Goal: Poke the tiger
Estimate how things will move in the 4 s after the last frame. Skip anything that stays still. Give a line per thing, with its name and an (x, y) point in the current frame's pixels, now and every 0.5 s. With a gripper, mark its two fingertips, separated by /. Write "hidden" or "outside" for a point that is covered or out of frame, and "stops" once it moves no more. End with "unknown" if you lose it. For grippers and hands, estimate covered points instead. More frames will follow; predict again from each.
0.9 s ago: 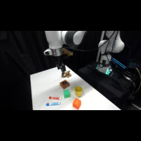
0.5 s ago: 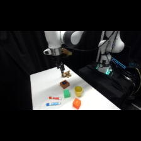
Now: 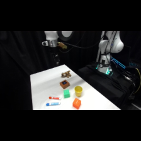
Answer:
gripper: (56, 61)/(58, 65) (57, 58)/(58, 61) (61, 62)/(61, 62) (64, 65)/(64, 66) (67, 69)/(67, 69) (68, 70)/(68, 70) (65, 72)/(65, 72) (65, 74)/(65, 75) (63, 72)/(63, 72)

